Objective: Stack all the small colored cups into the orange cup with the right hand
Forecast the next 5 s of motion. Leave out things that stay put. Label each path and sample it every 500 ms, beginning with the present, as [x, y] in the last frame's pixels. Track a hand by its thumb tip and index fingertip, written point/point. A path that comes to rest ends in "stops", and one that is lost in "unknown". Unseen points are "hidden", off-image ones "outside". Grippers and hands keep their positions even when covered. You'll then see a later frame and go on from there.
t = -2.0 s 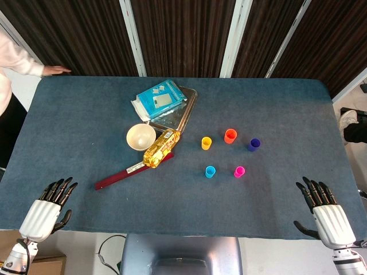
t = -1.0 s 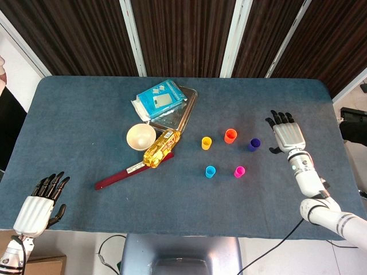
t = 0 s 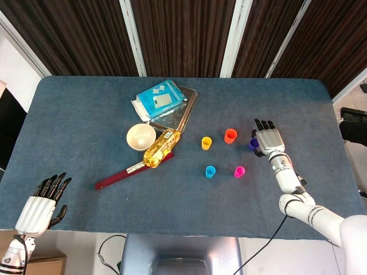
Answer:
purple cup: [254, 144] [251, 139] [240, 126] [237, 131] [231, 132] [231, 136] hidden [231, 136] stops
yellow cup: [206, 143] [206, 143] [206, 143] [206, 143] [206, 143] [206, 143] [206, 143] [206, 143] [206, 143] [211, 139] [223, 128]
right robot hand: [255, 150]/[253, 137] [251, 145]/[251, 132] [239, 132]/[240, 119] [237, 137]/[237, 124] [232, 138]/[231, 125] [226, 142]/[224, 116] [211, 148]/[208, 130] [204, 150]/[201, 136] [204, 150]/[202, 137] [210, 145]/[209, 133] [222, 134]/[222, 122]

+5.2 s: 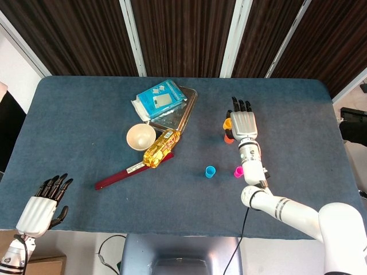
yellow cup: [228, 124] [234, 129] [231, 135] hidden [231, 135] stops
light blue cup: [210, 172] [210, 172] [210, 172] [210, 172] [210, 172] [210, 172] [211, 170] [219, 151] [232, 128] [236, 129] [232, 133]
right robot hand: [227, 130]/[228, 117] [232, 135]/[233, 123] [232, 138]/[231, 121] [216, 158]/[210, 139] [215, 174]/[208, 155] [212, 178]/[206, 163] [211, 176]/[207, 164] [218, 157]/[216, 146] [230, 134]/[230, 123] [233, 135]/[234, 124] [232, 138]/[231, 119]

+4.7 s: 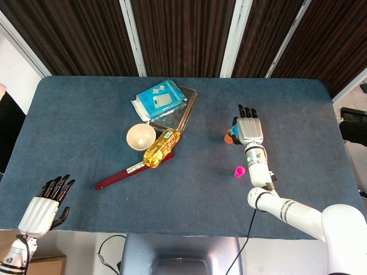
pink cup: [239, 172] [239, 172] [239, 172] [239, 172] [239, 172] [239, 172] [239, 172] [238, 160] [234, 134] [235, 129] [234, 133]
right robot hand: [233, 136]/[234, 125] [231, 139]/[229, 115] [240, 176]/[232, 152] [243, 178]/[236, 159] [242, 177]/[236, 161] [240, 178]/[235, 165] [239, 177]/[236, 166] [237, 165]/[236, 154] [233, 140]/[234, 128] [233, 134]/[234, 123] [233, 137]/[233, 123]

